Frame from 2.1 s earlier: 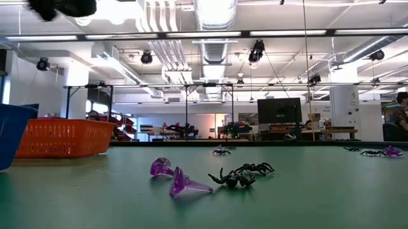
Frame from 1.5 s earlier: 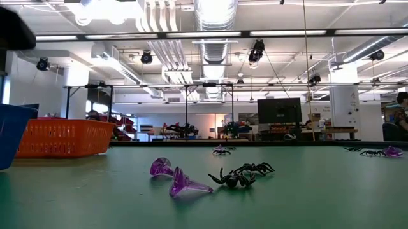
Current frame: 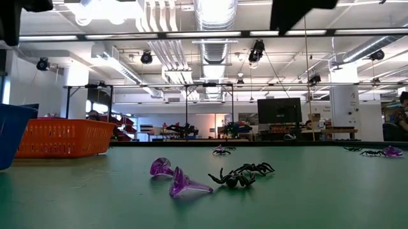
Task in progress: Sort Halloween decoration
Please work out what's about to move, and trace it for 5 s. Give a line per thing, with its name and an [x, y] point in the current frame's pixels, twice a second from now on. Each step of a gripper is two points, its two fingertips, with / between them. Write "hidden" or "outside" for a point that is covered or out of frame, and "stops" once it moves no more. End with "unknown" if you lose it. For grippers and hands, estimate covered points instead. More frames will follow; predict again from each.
black toy spider: [221, 152] [221, 152] [221, 152] [221, 152] [221, 152] [221, 152] [221, 152] [219, 151] [217, 150] [182, 111] [140, 62]
robot's left gripper: [8, 44]/outside [13, 42]/[2, 39] [33, 43]/[26, 41] [36, 44]/[30, 43] [42, 41]/[39, 40] stops
robot's right gripper: [273, 31]/[279, 36] [259, 63]/[273, 68] [286, 84]/[297, 84] [329, 117]/[338, 114] [254, 121]/[264, 125] [225, 135]/[235, 138] [221, 165]/[231, 165] [221, 168]/[227, 167] [219, 158]/[219, 158] [199, 121]/[199, 121] [144, 63]/[144, 63]

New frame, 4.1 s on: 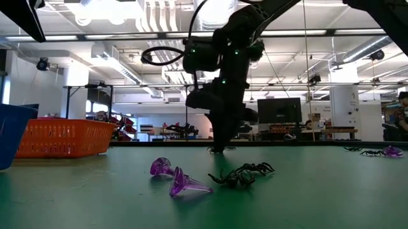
black toy spider: [216, 150] [174, 101] [132, 52] [81, 11] [42, 6] hidden hidden hidden hidden hidden hidden
robot's right gripper: [219, 153]/[220, 153] [192, 114]/[192, 114] [133, 50]/[133, 50] [90, 5]/[90, 5] [31, 8]/[32, 8] outside outside [38, 21]/[61, 49] [135, 93]/[151, 106] [166, 144]/[181, 150] [174, 160]/[188, 163]

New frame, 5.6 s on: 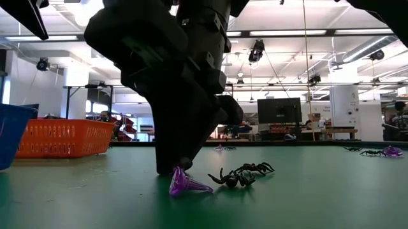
translucent purple plastic decoration: [180, 165] [182, 164] [121, 106] [88, 88] [85, 96] [92, 98] hidden hidden hidden hidden hidden
robot's left gripper: [45, 38]/[41, 36] [45, 38]/[42, 36] [40, 39]/[36, 36] [40, 39]/[36, 36] [41, 38]/[37, 36] [42, 37]/[38, 34] [49, 37]/[46, 34] [77, 54]/[79, 55] [93, 65]/[98, 67] [104, 65]/[108, 66] [105, 64]/[108, 66]
robot's right gripper: [179, 180]/[186, 181] [175, 168]/[176, 168] [122, 107]/[123, 108] [86, 85]/[87, 86] [85, 93]/[85, 93] [88, 98]/[88, 99] [90, 90]/[99, 99] [172, 42]/[178, 50] [235, 29]/[238, 33] [283, 63]/[287, 63] [325, 111]/[332, 108]

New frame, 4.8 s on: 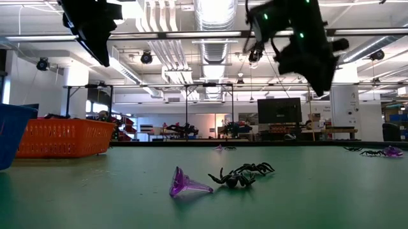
black toy spider: [353, 149] [353, 149] [352, 149] [348, 149] [340, 144] [279, 101] [216, 81] [129, 68] [37, 63] hidden hidden
robot's left gripper: [105, 64]/[108, 66] [105, 64]/[108, 66] [109, 63]/[113, 65] [109, 63]/[113, 65] [110, 62]/[114, 62] [110, 58]/[112, 58] [103, 61]/[104, 61] [100, 59]/[100, 60] [98, 56]/[98, 56] stops
robot's right gripper: [322, 94]/[327, 90] [348, 126]/[356, 124] [349, 145]/[358, 144] [355, 162]/[362, 161] [341, 148]/[342, 148] [282, 98]/[282, 98] [223, 86]/[223, 86] [131, 69]/[131, 70] [45, 53]/[46, 54] outside outside

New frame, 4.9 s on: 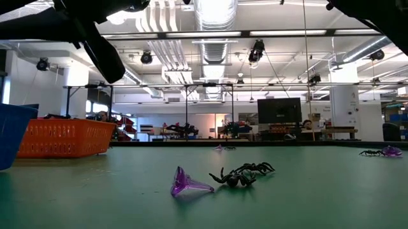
black toy spider: [254, 169] [254, 169] [252, 169] [245, 170] [239, 170] [237, 170] [235, 170] [225, 171] [211, 172] [198, 174] [198, 175]
robot's right gripper: outside [23, 41]/[45, 62] [184, 46]/[193, 59] [243, 122]/[248, 125] [263, 179]/[265, 175] [262, 181]/[263, 179] [263, 165]/[266, 163] [228, 162]/[236, 161] [223, 185]/[231, 183] [213, 174]/[214, 174] [191, 116]/[192, 117]

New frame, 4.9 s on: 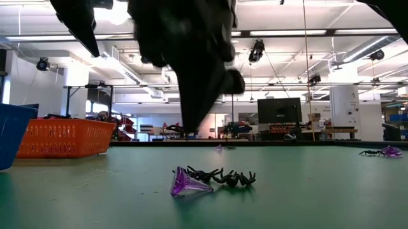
black toy spider: [198, 175] [198, 175] [198, 175] [206, 171] [215, 166] [196, 142] [94, 57] hidden hidden hidden hidden
robot's left gripper: [98, 57]/[98, 55] [98, 57]/[97, 55] [97, 57]/[95, 54] [97, 57]/[95, 54] [97, 57]/[95, 54] [96, 57]/[95, 54] [89, 58]/[87, 56] [91, 58]/[89, 56] [94, 60]/[93, 58] [97, 63]/[96, 65] [103, 65]/[104, 69]
robot's right gripper: [198, 133]/[198, 133] [204, 98]/[212, 108] [183, 133]/[200, 144] [200, 179]/[217, 180] [213, 183]/[215, 183] [212, 147]/[212, 147] [58, 34]/[58, 34] outside outside [65, 18]/[78, 39] [176, 31]/[181, 39]

